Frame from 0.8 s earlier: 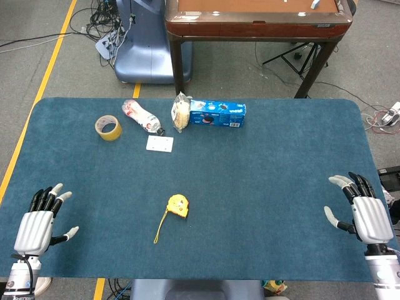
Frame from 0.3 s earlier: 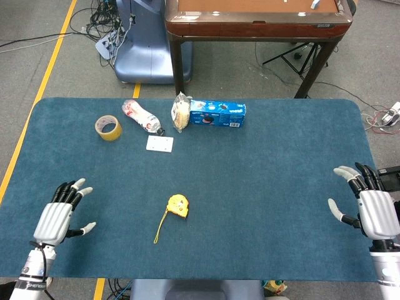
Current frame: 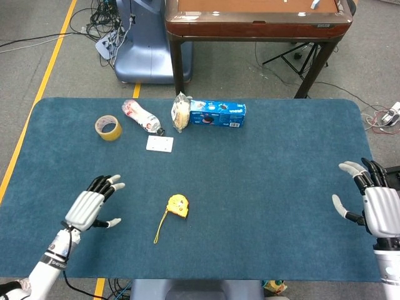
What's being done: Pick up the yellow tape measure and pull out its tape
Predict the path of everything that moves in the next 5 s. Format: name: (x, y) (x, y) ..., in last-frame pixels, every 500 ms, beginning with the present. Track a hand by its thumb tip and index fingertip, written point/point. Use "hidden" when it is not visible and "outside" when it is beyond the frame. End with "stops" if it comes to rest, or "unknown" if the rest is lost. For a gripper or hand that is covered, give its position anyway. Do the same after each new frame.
yellow tape measure: (177, 206) (177, 206) (177, 206) (177, 206) (178, 207) (177, 206) (171, 192) (163, 181) (162, 176) (170, 176) (176, 177)
left hand: (121, 219)/(124, 184) (152, 220)/(164, 188) (164, 219)/(179, 189) (169, 219)/(183, 192) (174, 218)/(186, 194) (177, 216)/(184, 194) (172, 202)/(177, 179) (166, 192)/(166, 168) (166, 187)/(164, 163) (173, 187)/(171, 164) (179, 188)/(178, 164)
right hand: (334, 195)/(339, 165) (333, 197)/(338, 168) (336, 199)/(341, 169) (339, 199)/(345, 171) (342, 200)/(349, 171) (343, 199)/(349, 170) (311, 196)/(311, 166) (249, 199)/(245, 165) (212, 197)/(208, 163) (201, 193)/(197, 159) (190, 189)/(187, 156)

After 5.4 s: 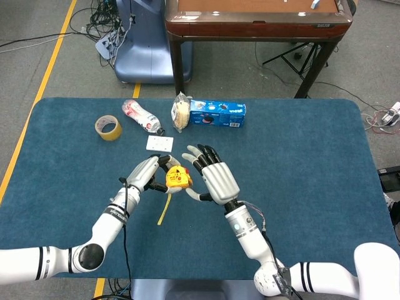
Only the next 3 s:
yellow tape measure: (178, 178) (177, 178) (175, 176) (174, 174) (173, 173) (172, 173) (168, 172)
left hand: (181, 189)/(180, 165) (181, 188)/(179, 165) (179, 186)/(177, 164) (177, 184)/(175, 162) (176, 184)/(174, 161) (175, 183)/(173, 161) (171, 183)/(169, 161)
right hand: (187, 189)/(182, 155) (186, 187)/(183, 152) (189, 179)/(186, 149) (193, 173)/(191, 151) (193, 172)/(194, 160) (195, 169)/(196, 164) (202, 164)/(202, 162)

